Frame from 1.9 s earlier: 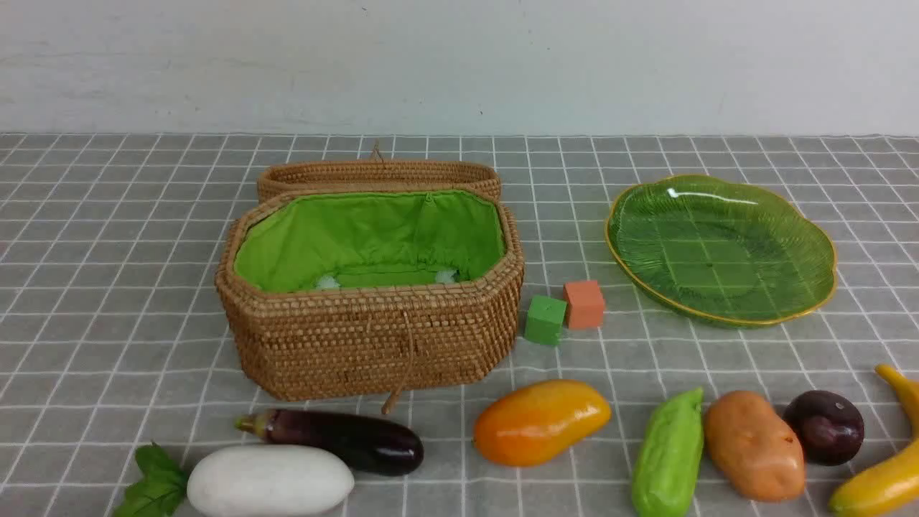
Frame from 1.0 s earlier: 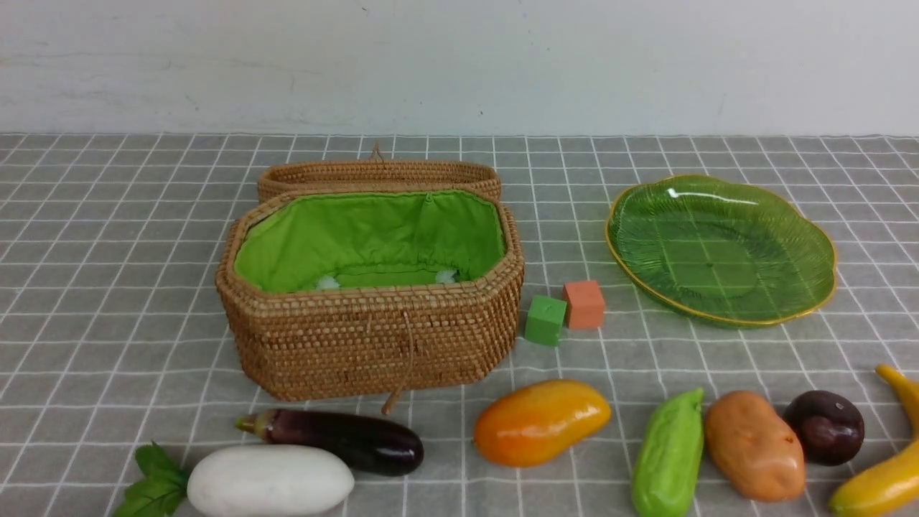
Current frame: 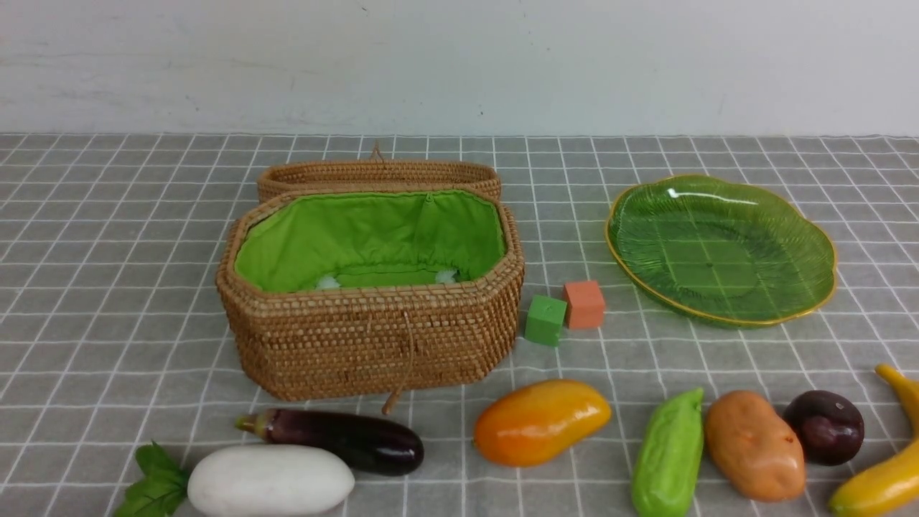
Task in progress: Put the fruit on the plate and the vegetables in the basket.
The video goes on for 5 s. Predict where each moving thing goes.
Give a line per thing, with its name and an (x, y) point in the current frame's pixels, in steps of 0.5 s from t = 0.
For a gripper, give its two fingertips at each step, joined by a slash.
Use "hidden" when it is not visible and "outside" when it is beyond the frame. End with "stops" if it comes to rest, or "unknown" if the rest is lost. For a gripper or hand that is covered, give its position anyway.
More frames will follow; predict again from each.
white radish with green leaves: (247, 481) (247, 481) (247, 481) (247, 481) (247, 481) (247, 481) (247, 481) (247, 481) (247, 481) (225, 467) (197, 449)
robot's left gripper: outside outside outside/(18, 512) outside outside outside (85, 469)/(134, 446) outside/(299, 458) (212, 505)/(265, 437) outside/(265, 473) (168, 487)/(239, 436)

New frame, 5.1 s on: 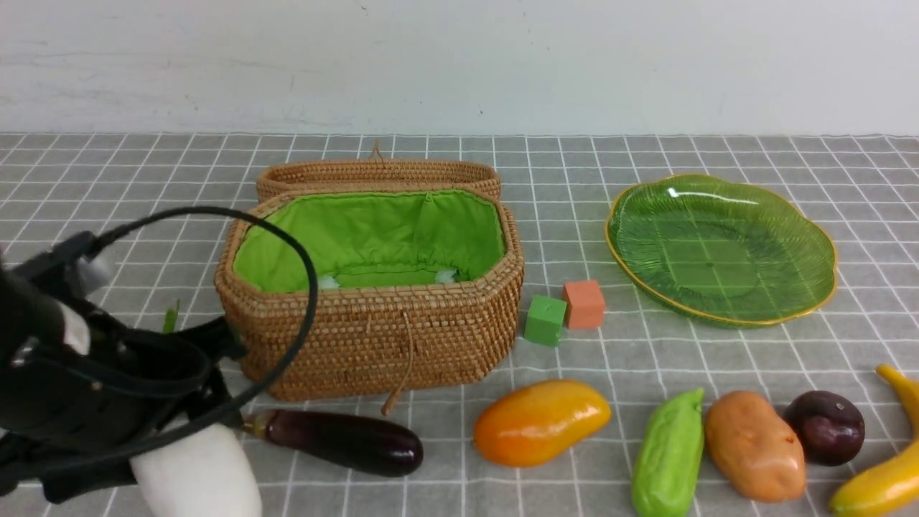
white radish with green leaves: (191, 445) (274, 191) (385, 218) (374, 247) (368, 251) stops
purple eggplant: (337, 439) (337, 439) (337, 439) (337, 439) (337, 439) (337, 439) (337, 444) (334, 464) (345, 279) (368, 219) (396, 278)
robot's left gripper: (151, 464)/(228, 417) (247, 192)/(298, 131) (340, 217)/(391, 158) (241, 213)/(299, 172) (159, 421)/(213, 364) (279, 462)/(318, 400) (316, 477)/(346, 419) (313, 483)/(341, 440) (308, 301)/(331, 250) (351, 210)/(368, 163) (337, 237)/(370, 181)

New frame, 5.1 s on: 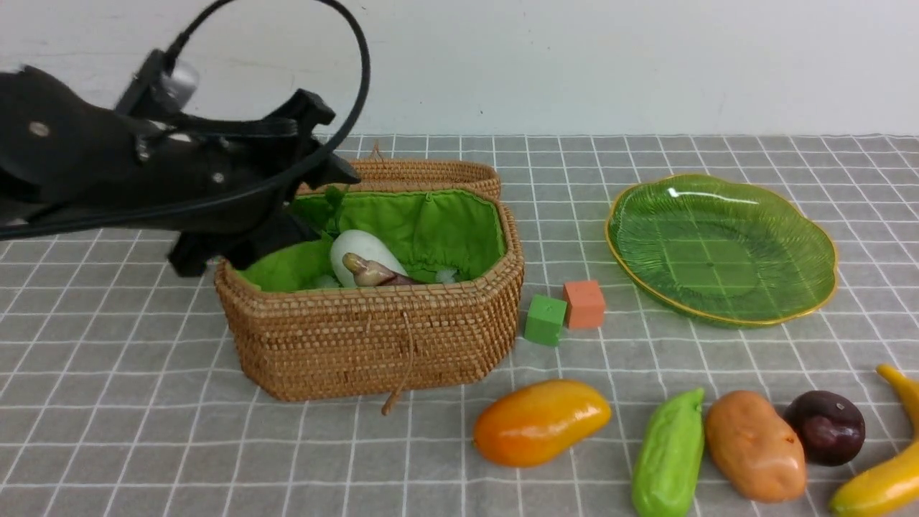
robot's left gripper: (305, 224)/(348, 175) outside outside outside outside outside stops
robot's right gripper: outside outside outside outside outside outside outside outside outside (767, 420)/(846, 415) (715, 436)/(766, 425)

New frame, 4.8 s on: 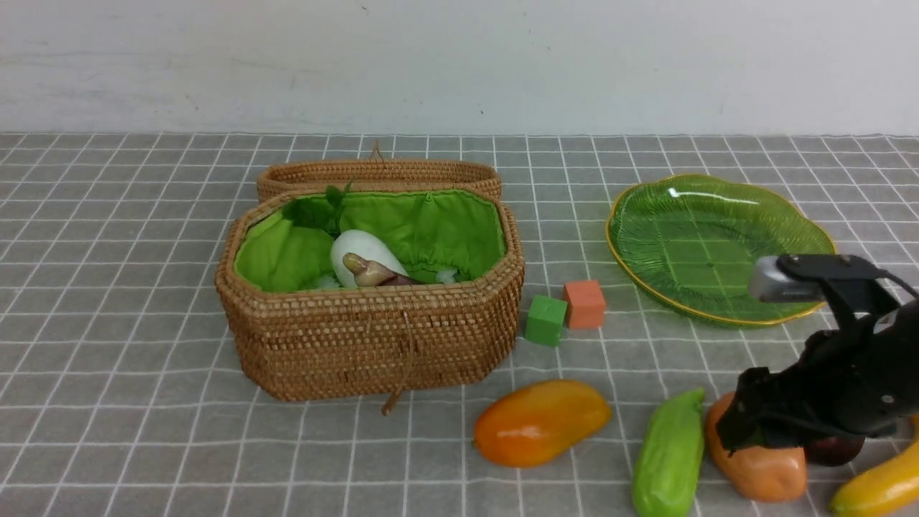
brown potato: (755, 445) (742, 442) (728, 439) (727, 400) (618, 246) (464, 227) (443, 254) (445, 261) stops
green gourd: (669, 457) (663, 454) (657, 451) (655, 449) (655, 449) (655, 449) (655, 449) (655, 449) (653, 439) (613, 244) (526, 217)
robot's right gripper: (722, 435)/(788, 427) (715, 435)/(767, 427) (693, 444)/(756, 441) (700, 440)/(763, 434) (553, 205)/(609, 198) (403, 229)/(459, 222) (480, 191)/(534, 183) (634, 382)/(696, 376) (650, 514)/(694, 505) (639, 346)/(683, 334) (441, 240)/(478, 236)

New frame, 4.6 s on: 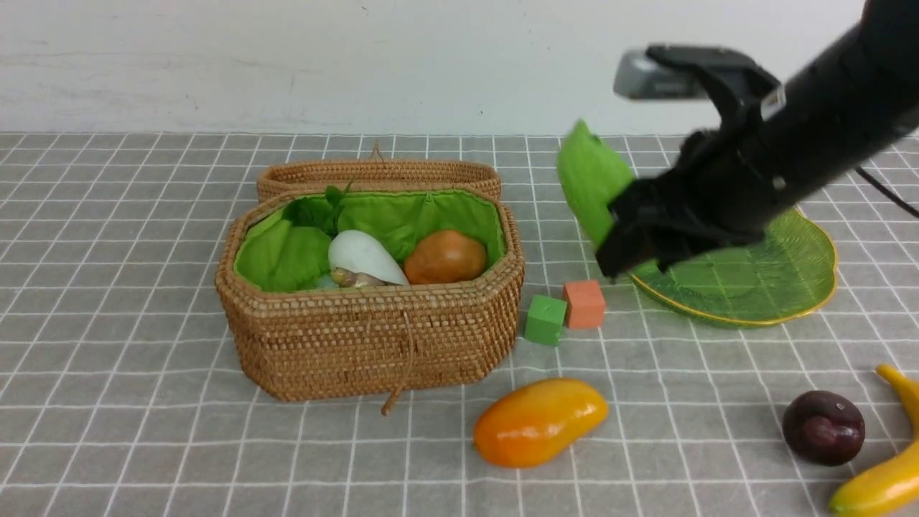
green gourd: (603, 195) (507, 222) (411, 248) stops
orange mango: (540, 422) (540, 422) (540, 422) (540, 422) (542, 425) (561, 431) (631, 343) (719, 191) (695, 231) (692, 237) (686, 237)
robot's right gripper: (605, 270)/(649, 262) (425, 253)/(463, 247) (437, 252)/(496, 237) (510, 419)/(538, 360) (549, 442)/(535, 371) (572, 474)/(554, 412) (682, 359)/(685, 301) (697, 207)/(744, 196) (686, 240)/(745, 236) (771, 212)/(846, 221) (782, 414)/(855, 425)

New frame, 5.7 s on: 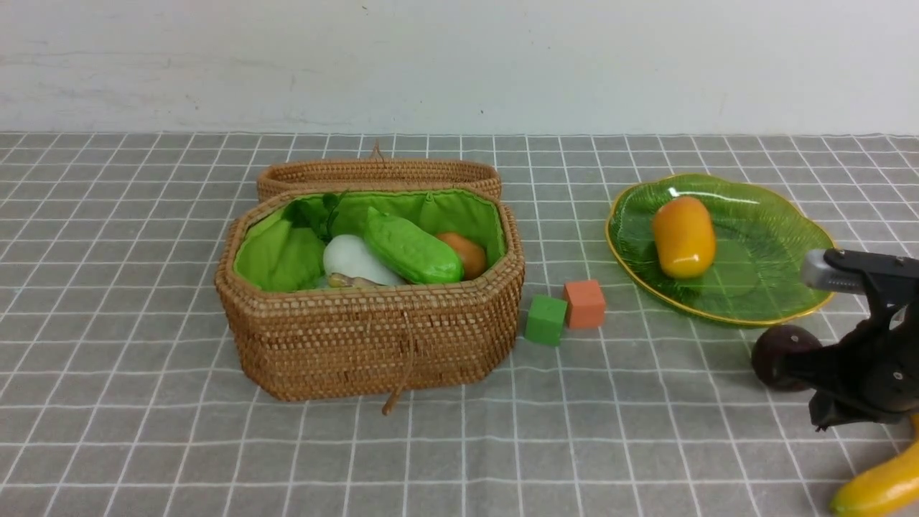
dark purple round fruit: (787, 358) (784, 358) (783, 356) (799, 309) (779, 243) (750, 246) (735, 289) stops
yellow banana: (899, 449) (899, 449) (899, 449) (899, 449) (899, 449) (899, 449) (899, 449) (899, 449) (902, 437) (896, 317) (880, 155)
robot's right gripper: (813, 415)/(813, 415) (792, 371)/(837, 378) (753, 353)/(815, 359) (771, 353)/(833, 360) (767, 184)/(827, 194) (715, 263)/(767, 275) (711, 277)/(773, 290) (877, 300)/outside (878, 440)/outside outside (814, 194)/(849, 198)

